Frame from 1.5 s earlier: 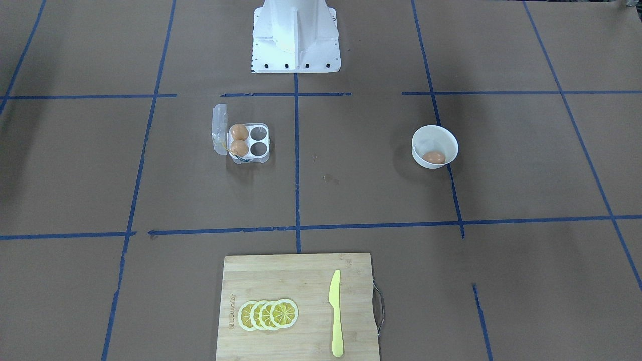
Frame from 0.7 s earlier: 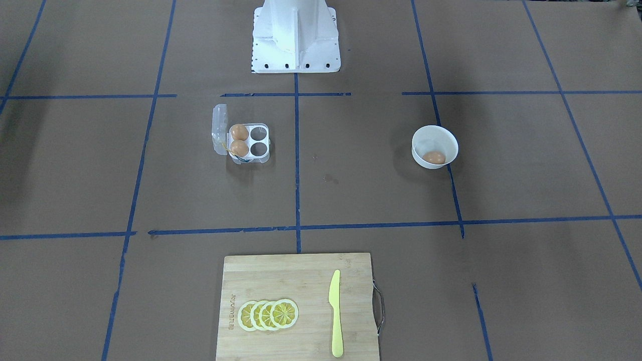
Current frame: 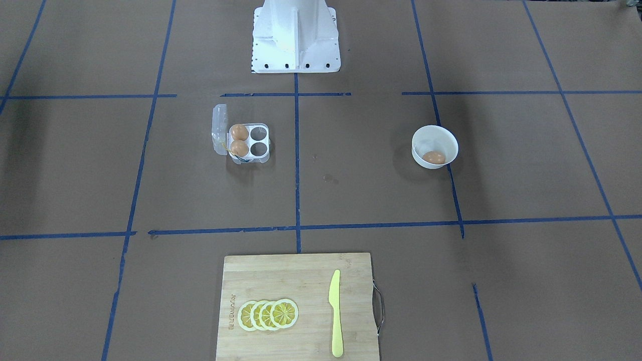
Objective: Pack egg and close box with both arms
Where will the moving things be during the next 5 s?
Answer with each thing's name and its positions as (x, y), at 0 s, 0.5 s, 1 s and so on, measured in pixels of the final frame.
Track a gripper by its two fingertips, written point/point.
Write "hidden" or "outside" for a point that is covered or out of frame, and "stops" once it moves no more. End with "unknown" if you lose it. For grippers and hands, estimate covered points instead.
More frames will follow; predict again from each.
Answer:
robot's left gripper: outside outside (623, 170)/(581, 145) (520, 168)/(486, 144) (476, 166)/(448, 143) (464, 165)/(439, 141) (458, 166)/(434, 142) (449, 164)/(428, 142) (446, 163)/(427, 141) stops

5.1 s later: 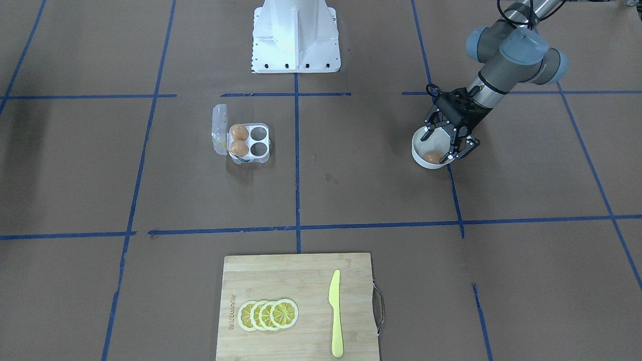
brown egg: (432, 157) (432, 157) (431, 156) (429, 154) (427, 152) (425, 150) (423, 146) (418, 140) (411, 136) (373, 128) (323, 118)
robot's left gripper: (441, 163)/(424, 143) (442, 164)/(426, 145) (441, 164)/(425, 145) (435, 162)/(420, 144) (432, 164)/(417, 145) (429, 162)/(418, 148) (427, 157)/(417, 144) (421, 146)/(412, 133) (416, 145)/(407, 131) (381, 145)/(371, 130) (322, 129)/(311, 114)

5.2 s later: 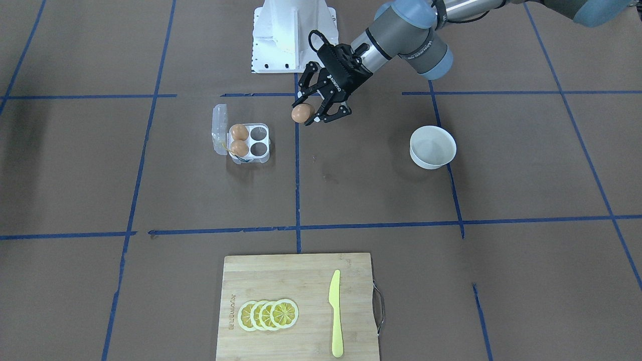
brown egg: (301, 113) (279, 114) (268, 116) (262, 119) (257, 123) (252, 127) (250, 128) (251, 126) (254, 128) stops
robot's left gripper: (305, 124)/(294, 109) (282, 124)/(272, 110) (266, 125)/(256, 111) (264, 130)/(255, 117) (258, 136)/(250, 123) (256, 139)/(247, 126) (253, 139)/(245, 126) (253, 135)/(246, 122) (253, 135)/(244, 120) (252, 133)/(242, 116) (269, 135)/(251, 110)

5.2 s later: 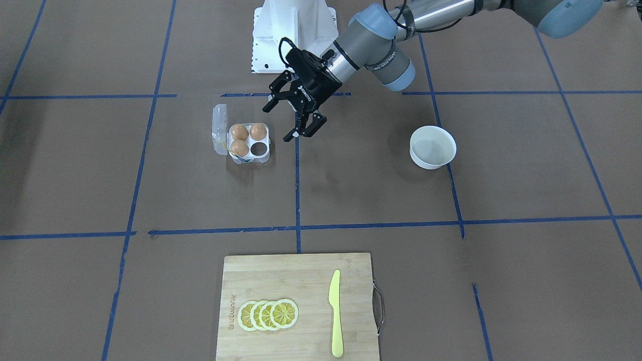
robot's left gripper: (284, 140)/(266, 113) (352, 163)/(328, 135) (465, 176)/(426, 158) (597, 168)/(553, 164) outside/(627, 137) outside stops
robot's right gripper: outside outside outside outside outside outside (33, 153)/outside (124, 141)/(84, 146) (194, 131)/(158, 136) (257, 118)/(223, 123) (231, 129)/(193, 130)

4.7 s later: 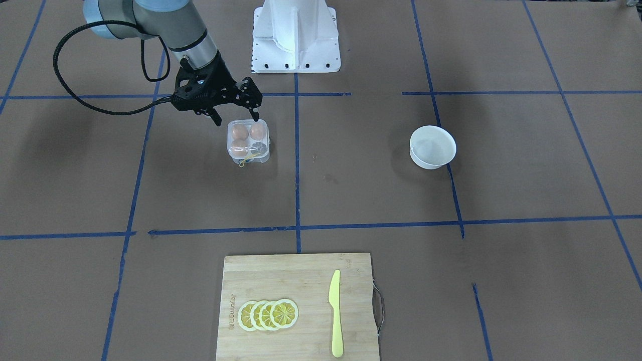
robot's right gripper: (256, 120)/(221, 124) (211, 133)/(171, 134) (91, 142)/(42, 148) outside outside stops

